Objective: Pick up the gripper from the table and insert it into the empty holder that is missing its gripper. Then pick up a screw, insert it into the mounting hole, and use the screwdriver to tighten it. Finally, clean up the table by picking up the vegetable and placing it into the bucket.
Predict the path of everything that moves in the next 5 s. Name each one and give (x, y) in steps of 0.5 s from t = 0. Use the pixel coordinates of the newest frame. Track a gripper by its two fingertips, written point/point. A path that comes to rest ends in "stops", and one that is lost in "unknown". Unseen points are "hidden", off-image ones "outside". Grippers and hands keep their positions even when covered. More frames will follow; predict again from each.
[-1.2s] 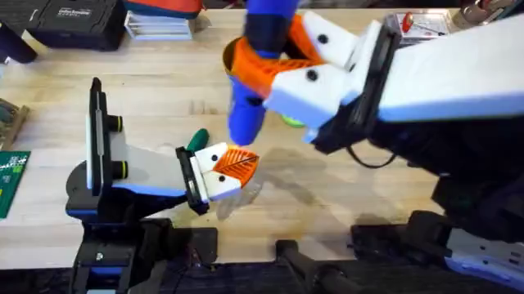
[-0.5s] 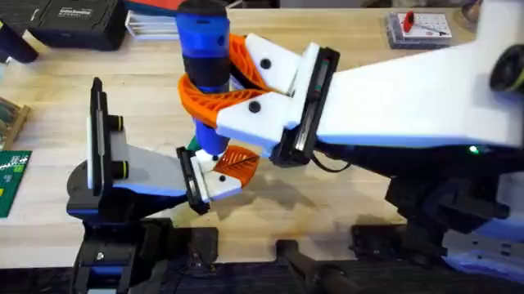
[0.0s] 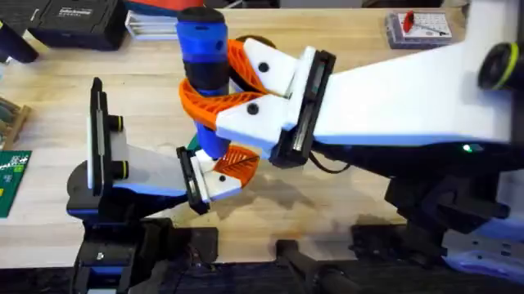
blue electric screwdriver: (208, 83) (206, 82) (204, 83) (203, 85) (199, 66) (258, 44) (352, 54) hidden hidden (350, 82) (350, 82)
left gripper: (259, 156)/(259, 158) (259, 156)/(259, 158) (259, 156)/(259, 158) (259, 156)/(259, 158) (259, 156)/(259, 158) (259, 156)/(259, 158) (260, 155)/(260, 158) (256, 149)/(261, 160) (248, 134)/(265, 166) (217, 115)/(250, 145) (173, 110)/(220, 116)
right gripper: (183, 82)/(199, 67) (180, 79)/(197, 65) (179, 81)/(195, 66) (177, 82)/(194, 68) (170, 61)/(188, 46) (233, 41)/(248, 26) (340, 71)/(347, 56) (336, 85)/(343, 70) (336, 86)/(342, 71) (334, 85)/(340, 70) (331, 85)/(337, 69)

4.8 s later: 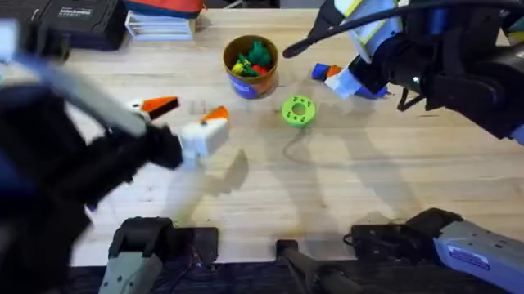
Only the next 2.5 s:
green toy cucumber: hidden (196, 145) (196, 145) (211, 109) (226, 73) (241, 38)
left gripper: (178, 100)/(224, 107) (166, 125)/(215, 131) (177, 142)/(228, 153) (195, 109)/(235, 118) (213, 75)/(242, 82) (231, 42)/(249, 47)

